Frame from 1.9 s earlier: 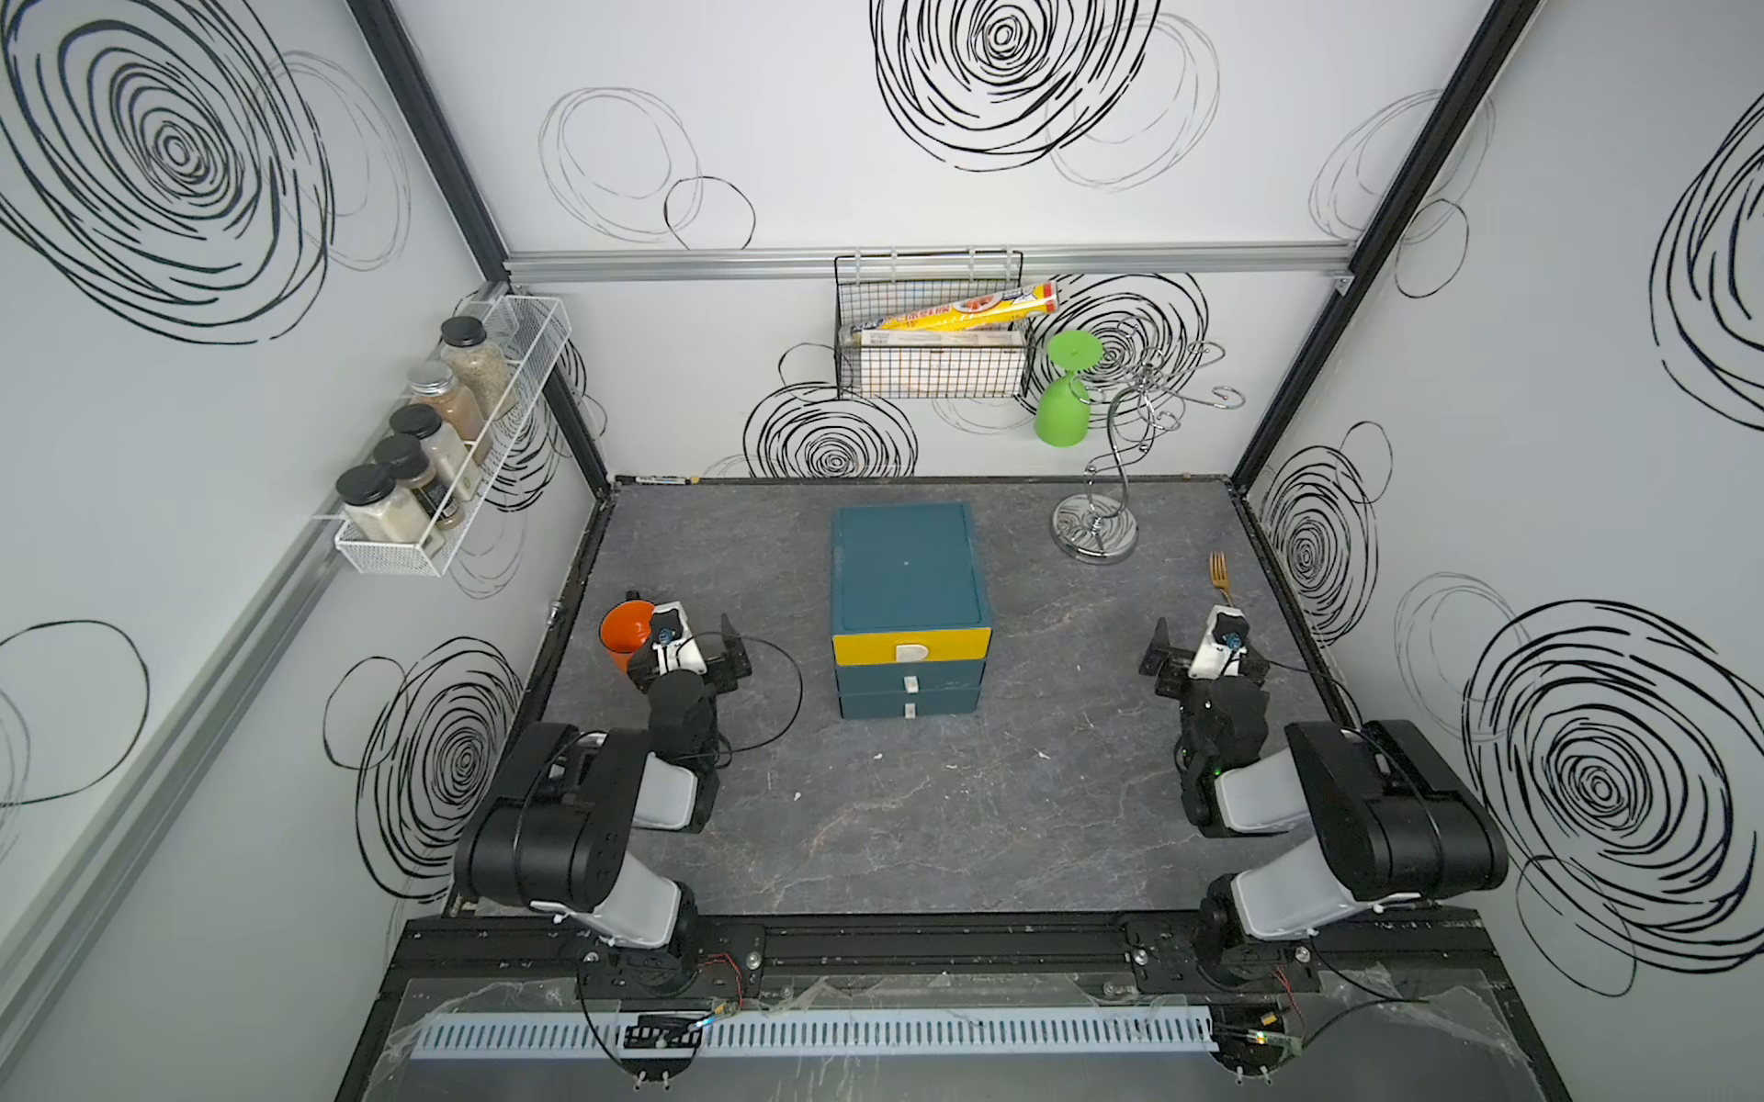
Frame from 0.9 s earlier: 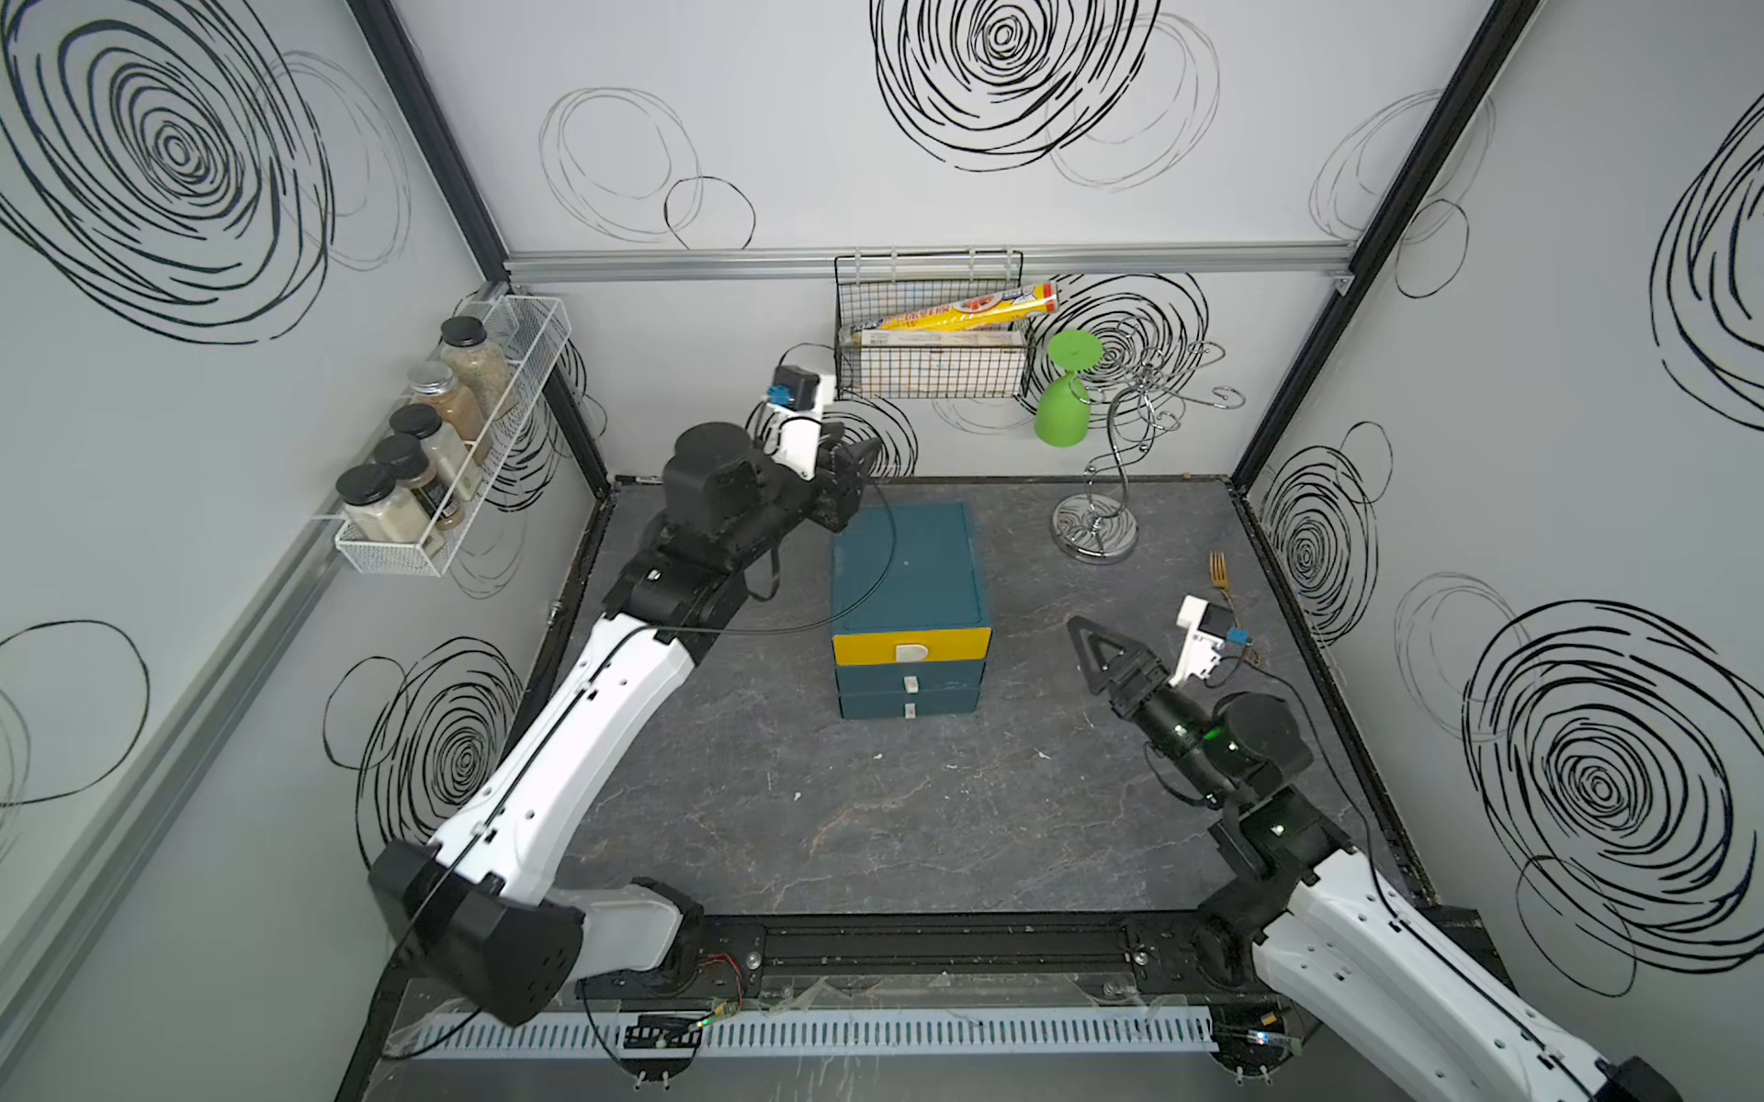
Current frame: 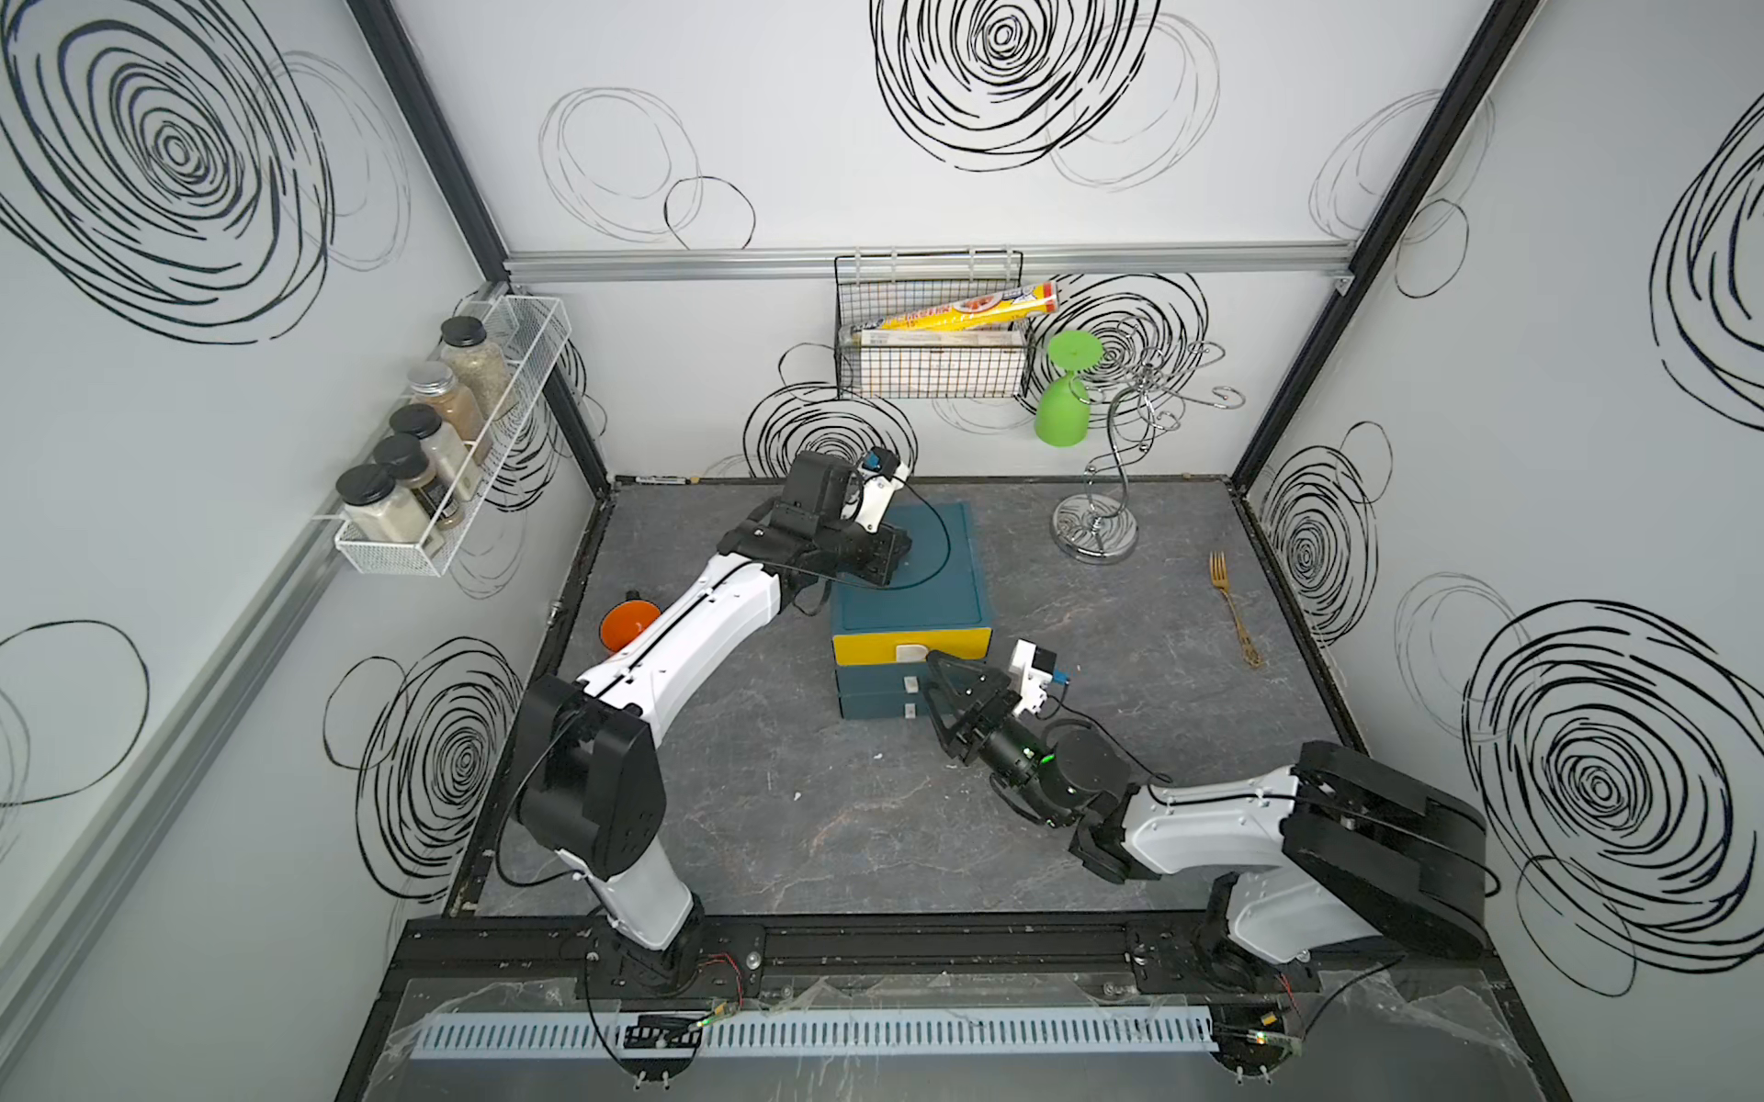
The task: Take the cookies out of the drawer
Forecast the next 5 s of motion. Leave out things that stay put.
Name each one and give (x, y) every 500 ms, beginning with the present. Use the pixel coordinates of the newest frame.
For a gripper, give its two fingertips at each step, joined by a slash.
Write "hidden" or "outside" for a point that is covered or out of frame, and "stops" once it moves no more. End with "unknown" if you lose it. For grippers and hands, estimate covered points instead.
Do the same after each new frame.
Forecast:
right gripper: (918, 675)/(934, 653) (906, 667)/(923, 649) (903, 654)/(918, 644) (904, 644)/(916, 640) (905, 637)/(916, 633) (907, 629)/(918, 624) (904, 652)/(920, 644) (911, 677)/(930, 662) (907, 639)/(923, 628) (904, 623)/(915, 620) (904, 617)/(915, 614)

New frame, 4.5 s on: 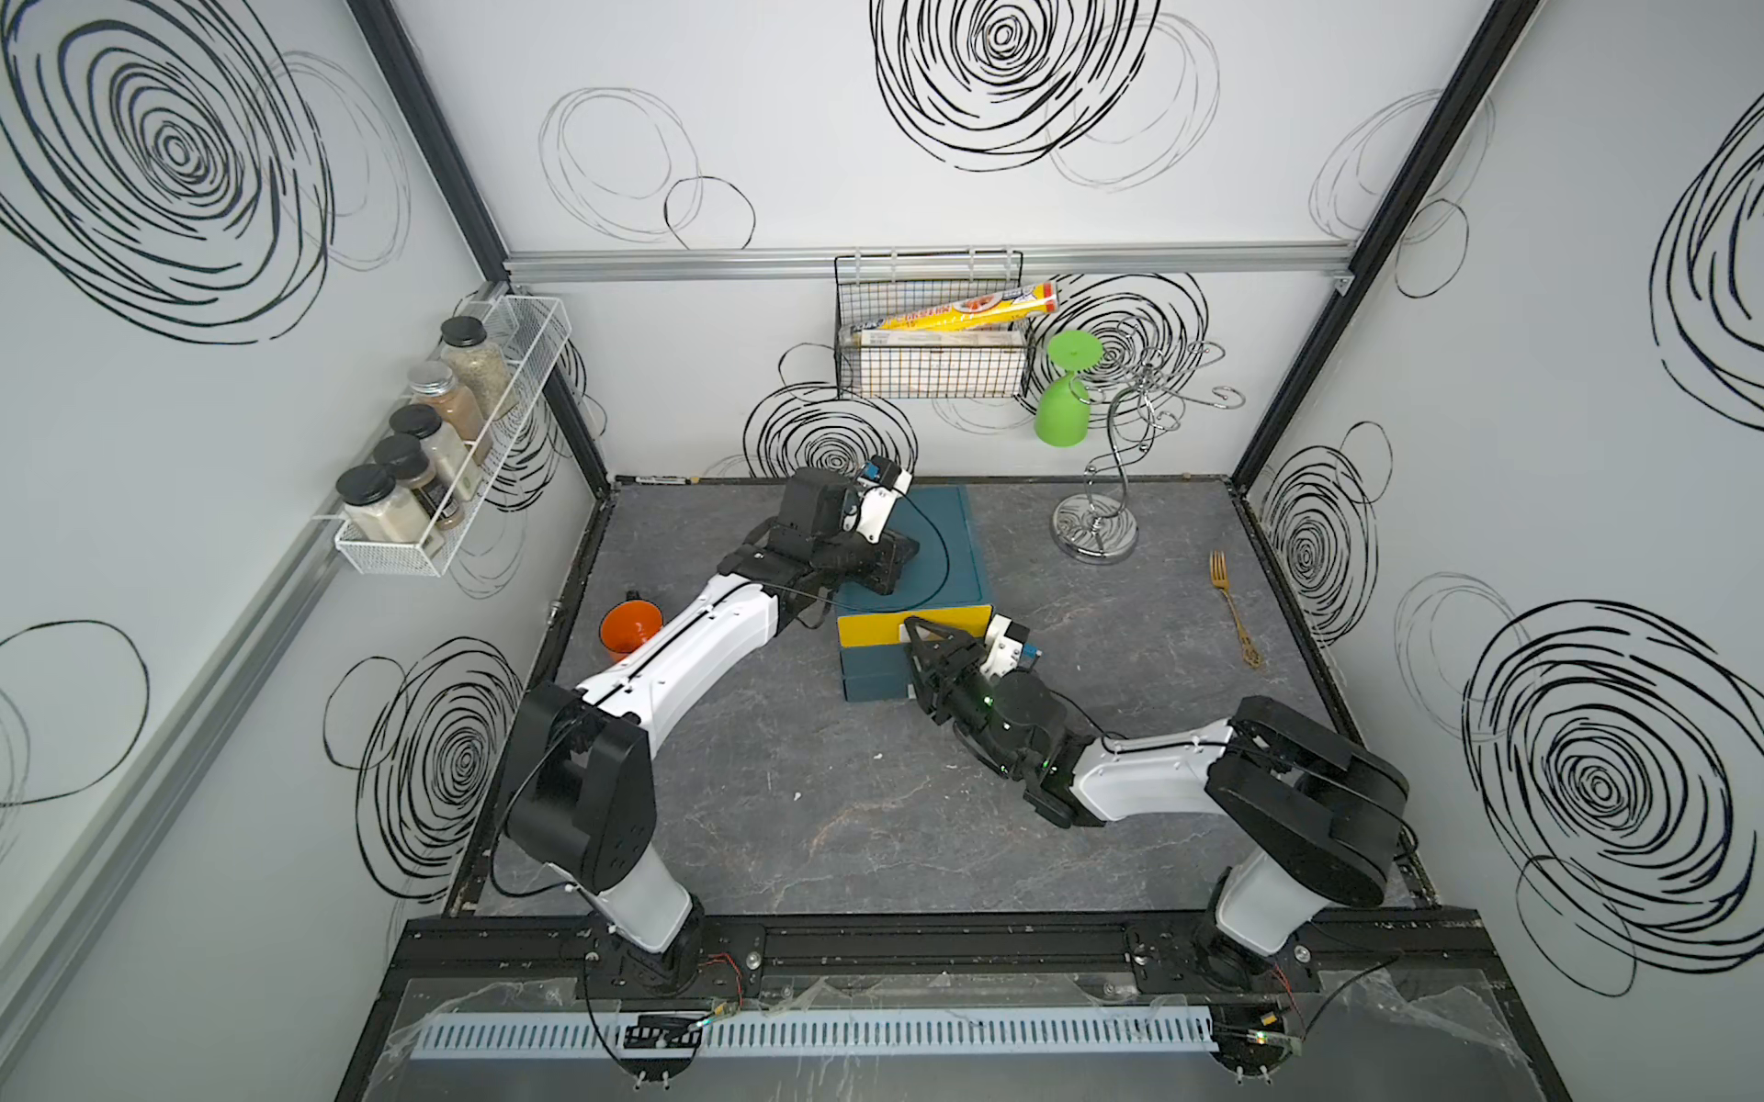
yellow drawer: (915, 625) (912, 620) (912, 618) (912, 628) (906, 644) (901, 655) (894, 660) stops
yellow cookie packet: hidden hidden hidden (943, 606) (939, 632) (935, 650) (931, 659) stops
yellow cookie packet: hidden hidden hidden (874, 612) (868, 641) (862, 661) (857, 668) stops
left gripper: (904, 568)/(918, 548) (907, 568)/(921, 548) (907, 568)/(921, 548) (907, 568)/(921, 548) (907, 568)/(921, 548) (907, 568)/(921, 548) (907, 568)/(921, 548) (907, 566)/(921, 546) (888, 546)/(893, 525) (872, 539)/(872, 517) (871, 543)/(874, 521)
right gripper: (904, 623)/(915, 620) (904, 617)/(915, 614) (901, 618)/(912, 616) (901, 639)/(912, 636) (895, 673)/(906, 668) (890, 694)/(901, 689) (882, 705)/(894, 699) (874, 724)/(903, 718) (928, 687)/(965, 692) (918, 646)/(955, 640) (902, 655)/(940, 656)

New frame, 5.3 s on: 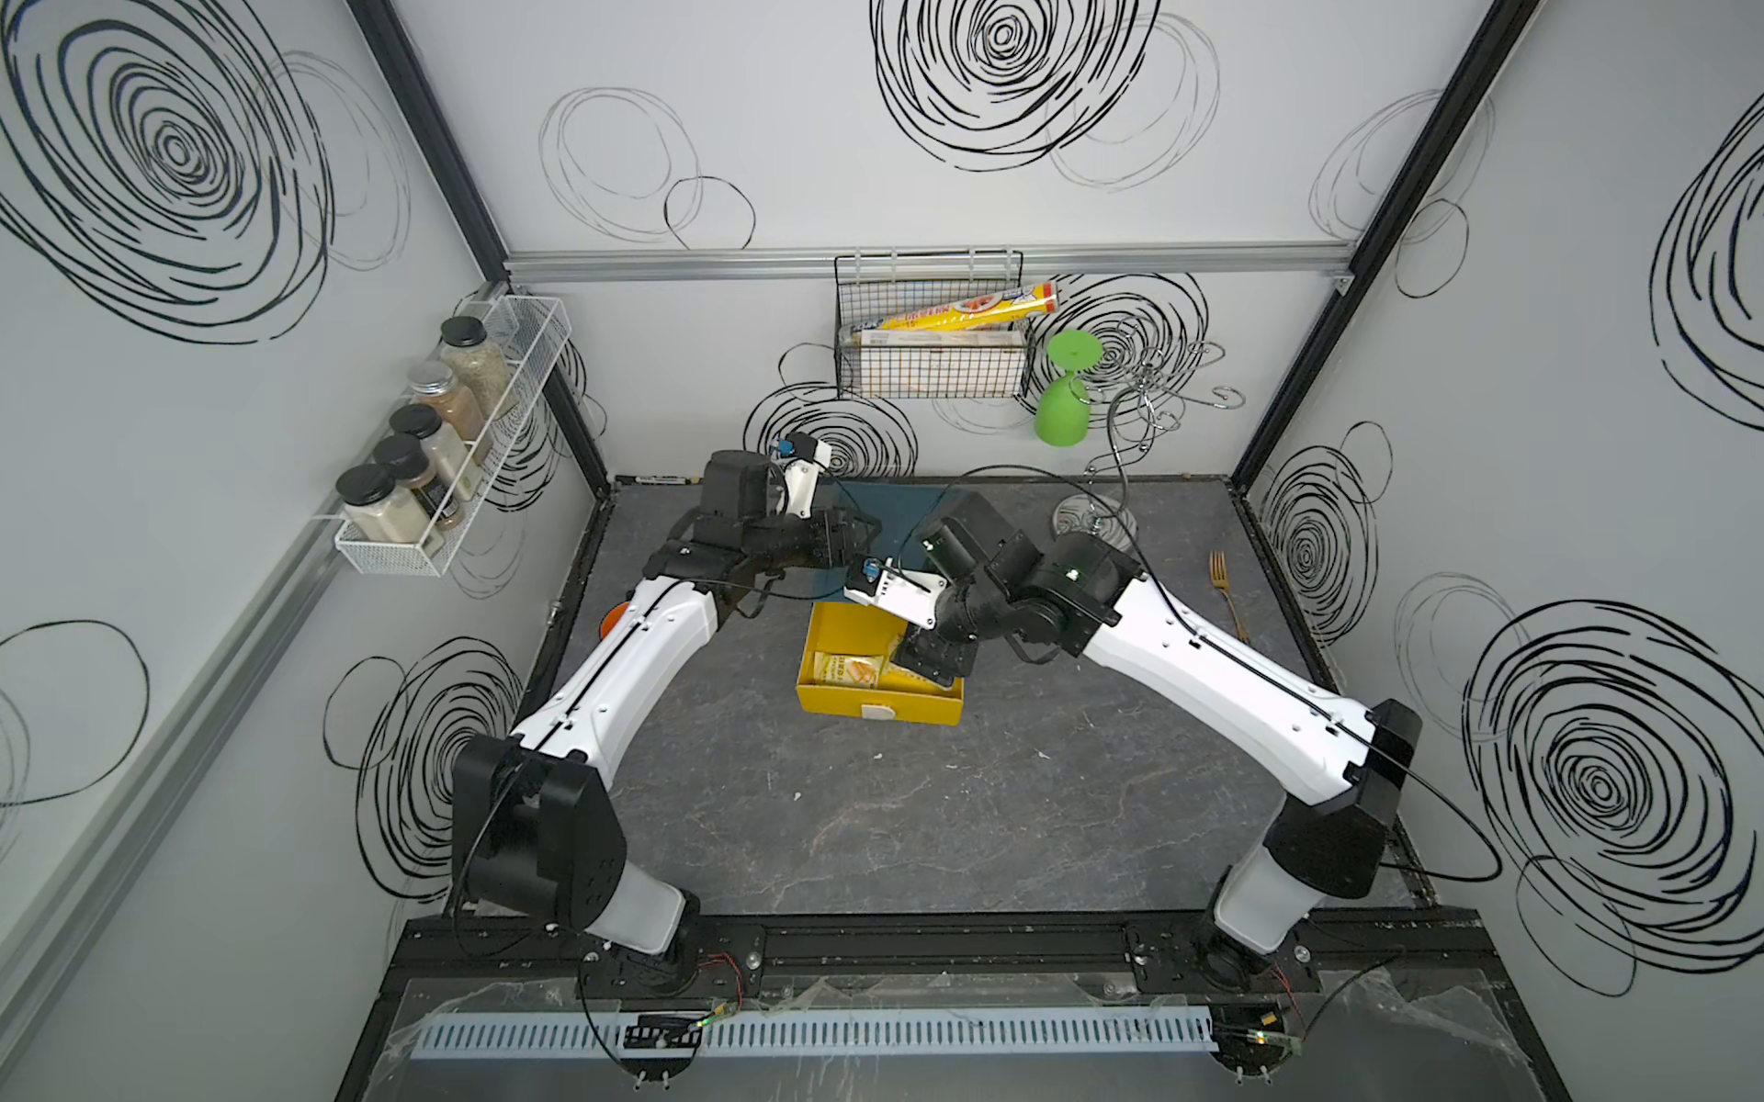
yellow cookie packet: (921, 664) (921, 664) (921, 664) (918, 664) (918, 664) (912, 623) (970, 584) (1112, 654) (1098, 666) stops
left gripper: (874, 545)/(879, 523) (877, 545)/(882, 526) (877, 545)/(882, 526) (877, 545)/(882, 526) (877, 545)/(882, 526) (877, 545)/(882, 526) (876, 542)/(882, 523) (873, 535)/(879, 515) (866, 498)/(874, 474) (835, 668)/(864, 643) (839, 683)/(867, 662)
right gripper: (904, 669)/(943, 683) (907, 683)/(951, 697) (904, 680)/(948, 692) (899, 675)/(934, 686) (907, 669)/(923, 675) (916, 636)/(929, 641) (978, 601)/(989, 606) (1097, 638)/(1110, 641) (1079, 631)/(1108, 637) (1083, 567)/(1098, 590) (1062, 583)/(1082, 612)

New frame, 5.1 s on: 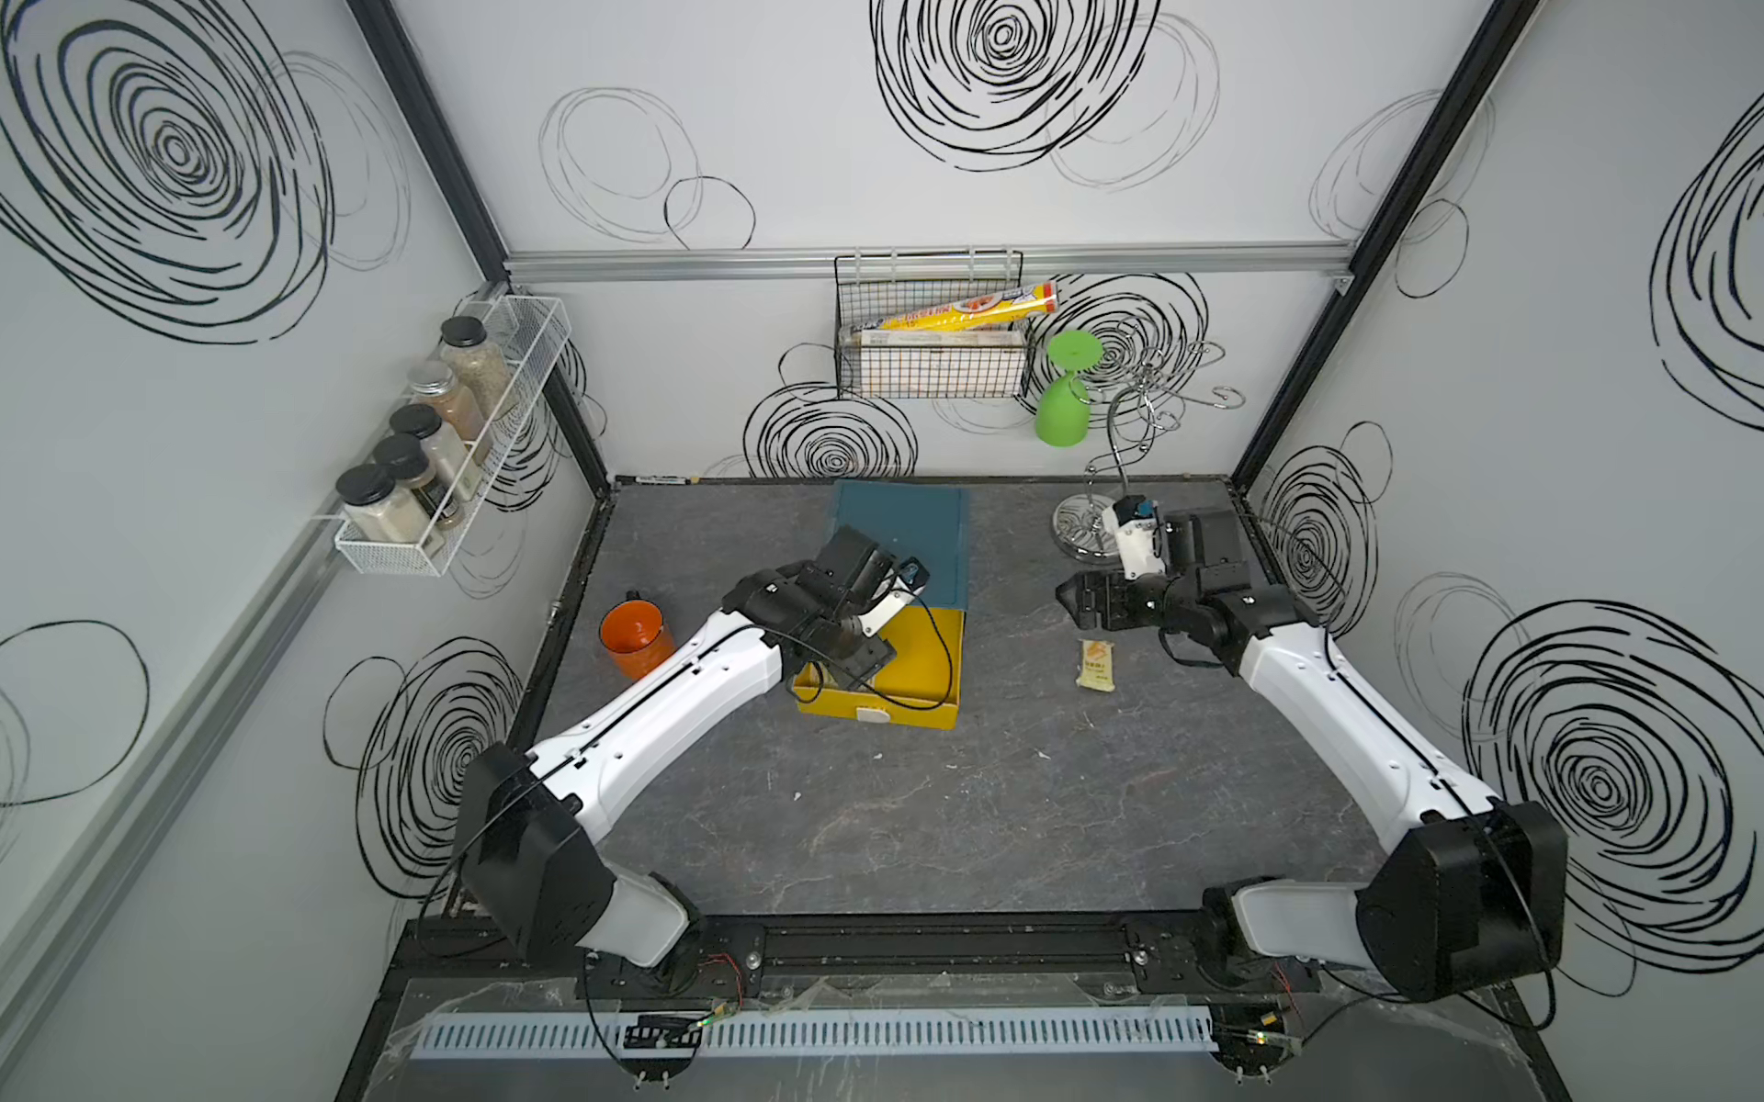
right gripper: (1056, 590)/(1078, 620) (982, 546)/(1016, 582) (943, 537)/(972, 570) (943, 525)/(971, 558) (944, 518)/(973, 551) (946, 518)/(974, 551) (948, 518)/(976, 551) (945, 517)/(974, 550) (938, 515)/(969, 548) (928, 512)/(962, 545) (919, 512)/(955, 543)

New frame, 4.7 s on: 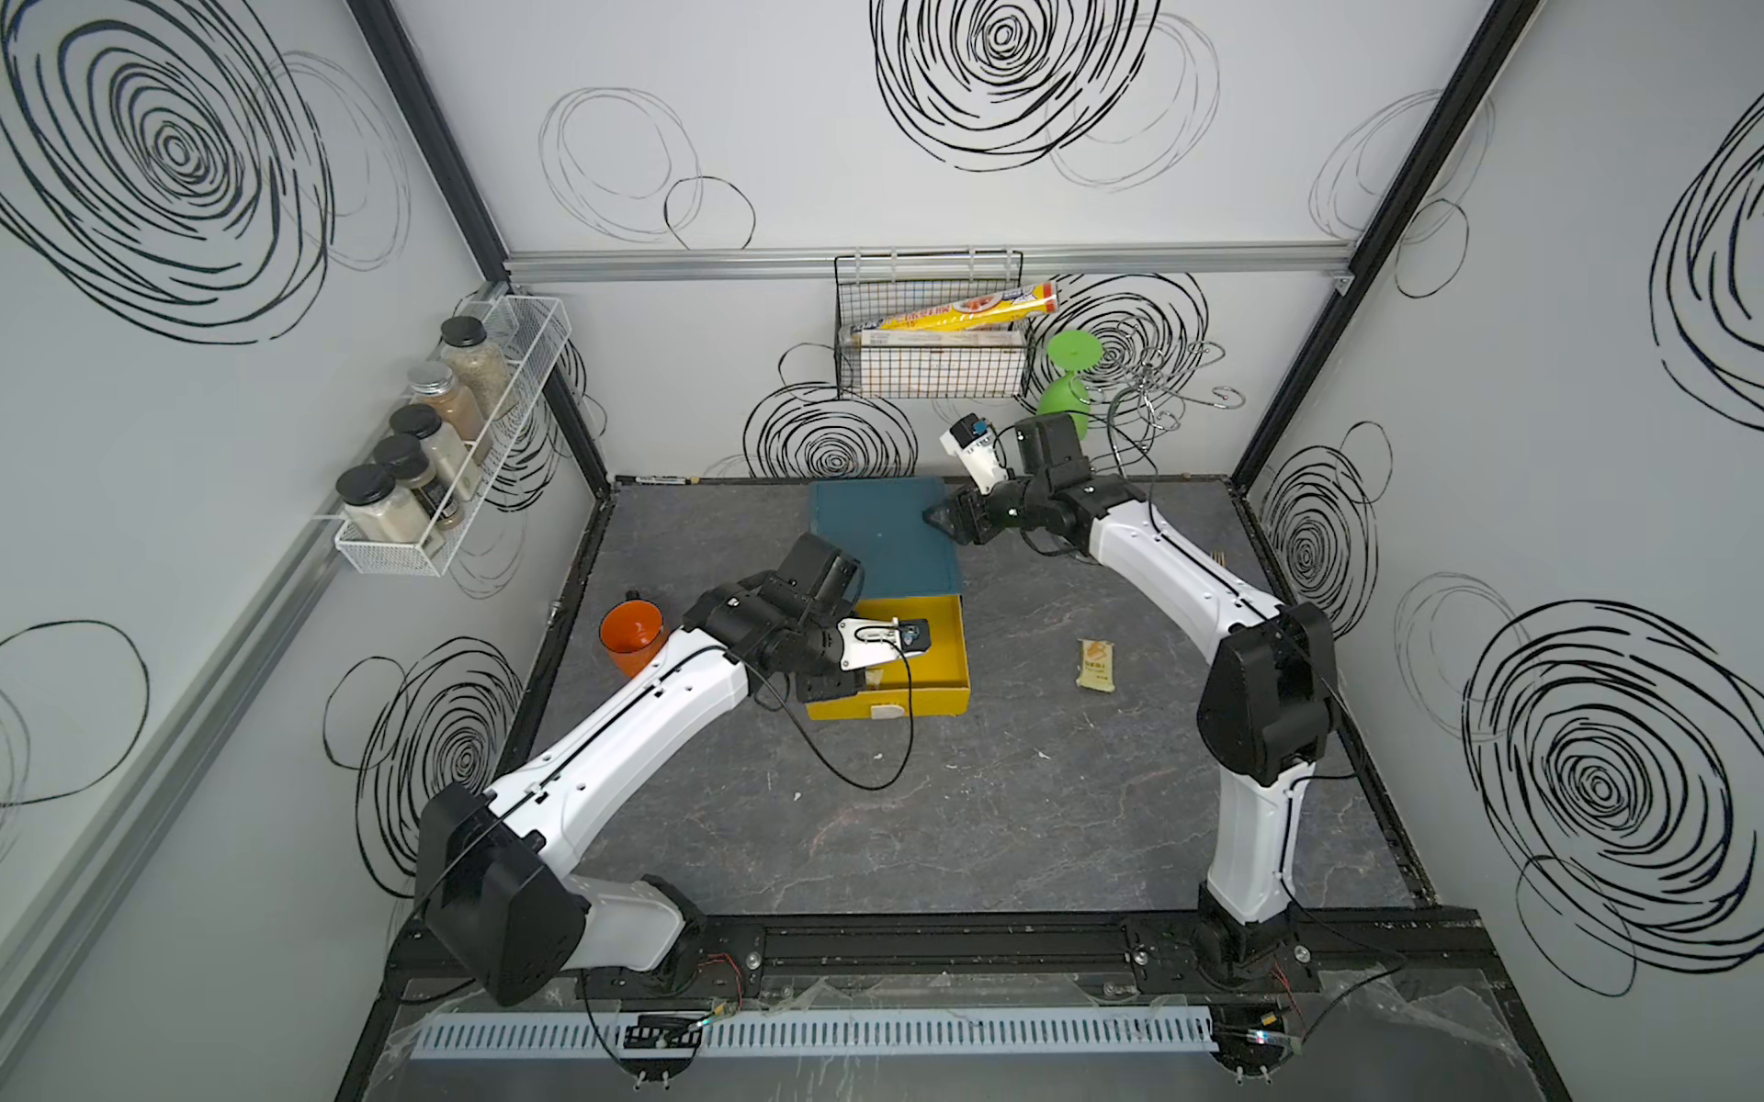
yellow cookie packet: (852, 672) (857, 675) (857, 675) (860, 672) (860, 672) (862, 674) (865, 670) (868, 663) (849, 630) (825, 590) (801, 551)
left gripper: (830, 697)/(841, 667) (835, 703)/(843, 672) (838, 703)/(846, 672) (837, 693)/(845, 663) (832, 689)/(841, 658) (846, 699)/(851, 664) (852, 695)/(854, 667) (852, 683)/(854, 667) (833, 651)/(837, 637) (809, 614)/(815, 601) (785, 578)/(793, 564)

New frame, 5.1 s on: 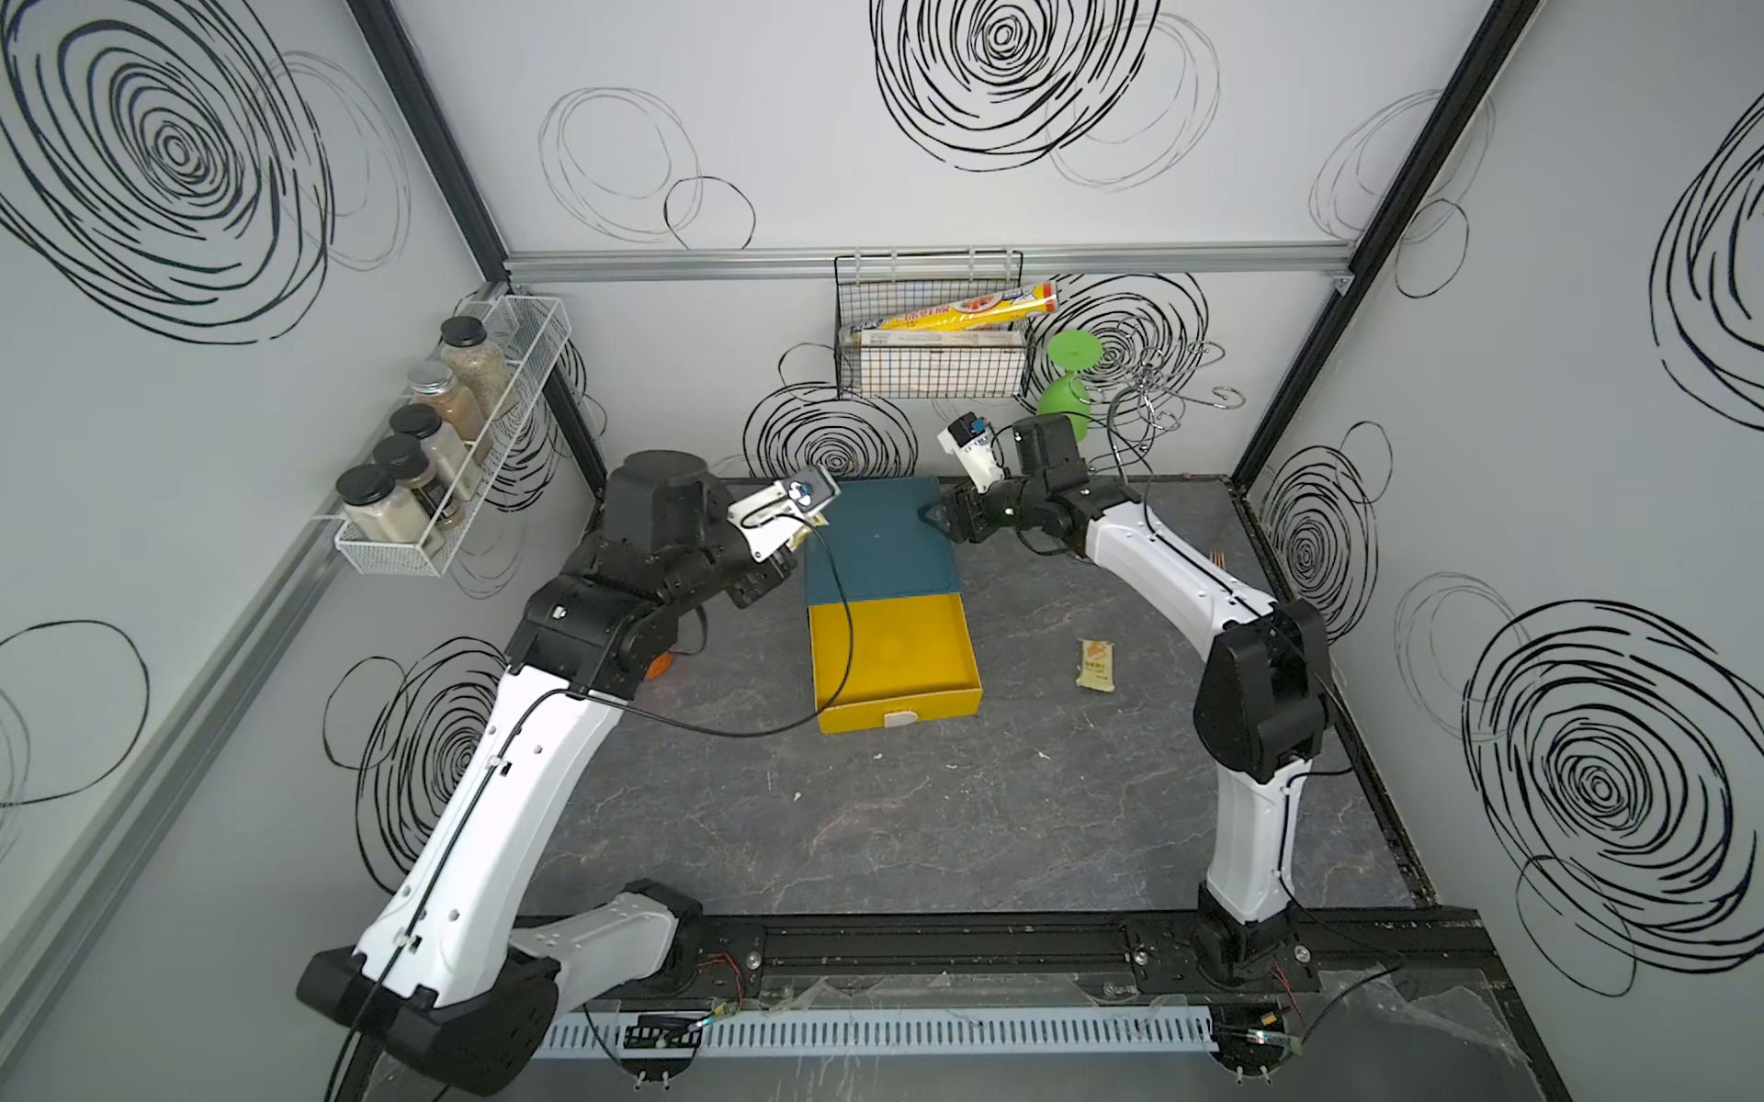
yellow drawer: (896, 661) (896, 661) (896, 661) (895, 661) (893, 661) (893, 661) (893, 661) (889, 657) (879, 638) (873, 620) (872, 613)
yellow cookie packet: (797, 543) (748, 589) (746, 664) (753, 692) stops
left gripper: (780, 570)/(788, 557) (741, 604)/(747, 591) (748, 664)/(753, 652) (771, 642)/(786, 604) (823, 550)/(840, 504) (851, 535)/(870, 502) (853, 537)/(871, 507) (854, 540)/(872, 510) stops
right gripper: (918, 512)/(954, 543) (918, 512)/(954, 543) (918, 512)/(954, 543) (925, 512)/(960, 544) (942, 526)/(975, 557) (938, 724)/(966, 729) (915, 748)/(937, 747) (896, 706)/(913, 703) (886, 657)/(902, 654) (889, 640)/(908, 636) (893, 676)/(918, 671)

